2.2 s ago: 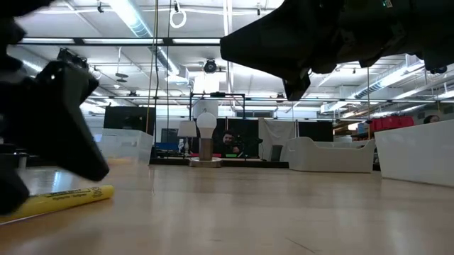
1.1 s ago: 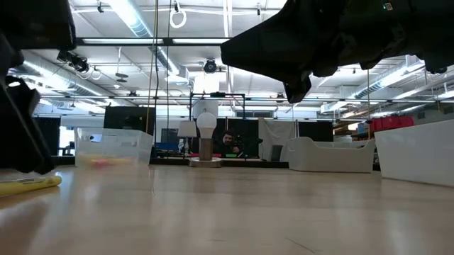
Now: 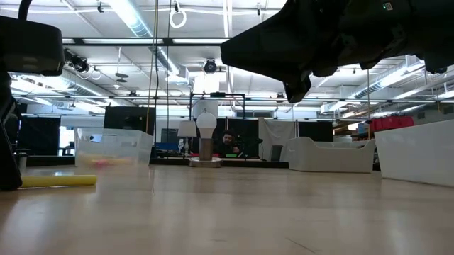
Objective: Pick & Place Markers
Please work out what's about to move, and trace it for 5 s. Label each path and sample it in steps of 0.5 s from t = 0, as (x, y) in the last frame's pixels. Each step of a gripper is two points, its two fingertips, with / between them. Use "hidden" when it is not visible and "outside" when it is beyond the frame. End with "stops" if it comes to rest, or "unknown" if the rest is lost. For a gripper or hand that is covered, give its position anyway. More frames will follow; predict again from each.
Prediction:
yellow marker: (40, 181) (92, 130) (124, 104) (125, 118) (116, 141) (110, 159) stops
robot's left gripper: (9, 198)/(8, 200) (106, 118)/(107, 118) (123, 98)/(125, 99) (128, 117)/(130, 117) (124, 140)/(126, 141) (121, 148)/(127, 149) (134, 104)/(142, 105) (156, 62)/(162, 60) (164, 87)/(169, 82) (149, 107)/(154, 102) (144, 95)/(148, 89)
robot's right gripper: (223, 51)/(224, 57) (224, 53)/(224, 58) (224, 54)/(224, 60) (224, 55)/(224, 60) (224, 55)/(224, 61) (224, 56)/(225, 62) (280, 38)/(278, 44) (357, 49)/(354, 53) (365, 58)/(364, 58) (361, 72)/(361, 72) (367, 71)/(367, 71)

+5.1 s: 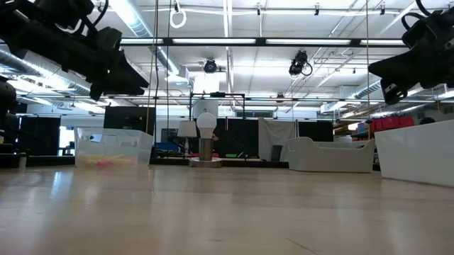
robot's left gripper: (144, 93)/(148, 86) (140, 64)/(140, 63) (126, 50)/(126, 49) (120, 61)/(120, 61) (121, 66)/(120, 65) stops
robot's right gripper: (370, 70)/(369, 70) (370, 70)/(369, 70) (370, 70)/(369, 70) (370, 70)/(369, 70) (370, 70)/(369, 70) (370, 70)/(369, 70) (364, 57)/(364, 57) (368, 63)/(367, 64) stops

